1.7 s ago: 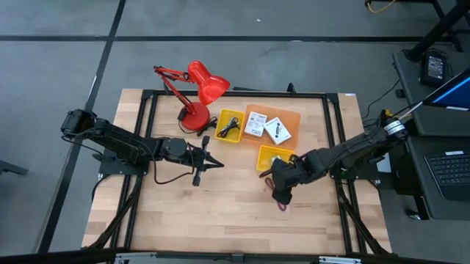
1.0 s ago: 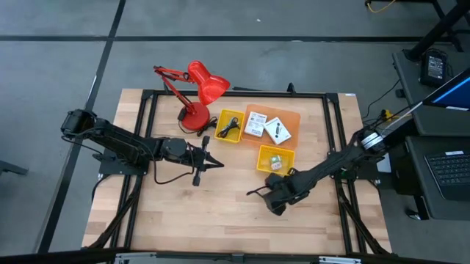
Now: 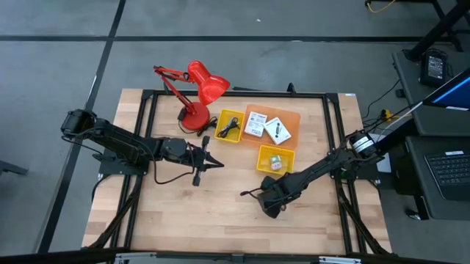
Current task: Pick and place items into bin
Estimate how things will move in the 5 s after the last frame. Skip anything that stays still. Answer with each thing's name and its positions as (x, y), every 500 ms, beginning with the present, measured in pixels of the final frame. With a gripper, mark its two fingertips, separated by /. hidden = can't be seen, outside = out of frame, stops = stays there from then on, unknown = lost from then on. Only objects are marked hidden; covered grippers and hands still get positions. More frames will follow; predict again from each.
red and black coiled cable: (275, 194) hidden hidden (263, 184) (256, 170) (249, 157) (242, 139) (231, 122) stops
robot's left gripper: (224, 166)/(224, 166) (224, 166)/(224, 166) (224, 166)/(224, 166) (215, 169)/(215, 169) stops
robot's right gripper: (276, 202)/(280, 194) (278, 198)/(278, 198) (270, 198)/(270, 198) (265, 183)/(265, 183) (257, 175)/(257, 175) (250, 160)/(250, 160) (244, 141)/(244, 141) (232, 125)/(232, 125) stops

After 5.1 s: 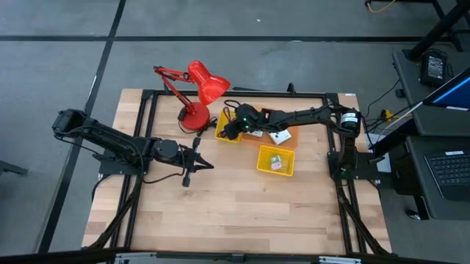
robot's left gripper: (214, 167)/(214, 168) (214, 167)/(214, 168) (214, 167)/(214, 168) (215, 167)/(215, 167) (215, 165)/(215, 165) (207, 150)/(207, 150) (192, 142)/(192, 142) (186, 138)/(186, 138) stops
robot's right gripper: (231, 125)/(231, 125) (230, 126)/(232, 124) (225, 124)/(227, 122) (229, 139)/(229, 139) (247, 151)/(247, 151) (270, 151)/(270, 151) (281, 144)/(281, 144) (282, 147)/(282, 147) (286, 149)/(286, 149) (296, 152)/(296, 152) (296, 155)/(296, 155)

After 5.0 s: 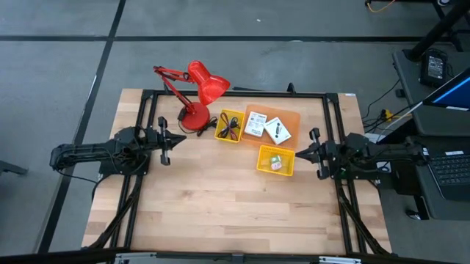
robot's right gripper: (296, 155)/(296, 155) (295, 156)/(295, 156) (295, 156)/(295, 156) (295, 157)/(295, 157) (299, 168)/(299, 168) stops

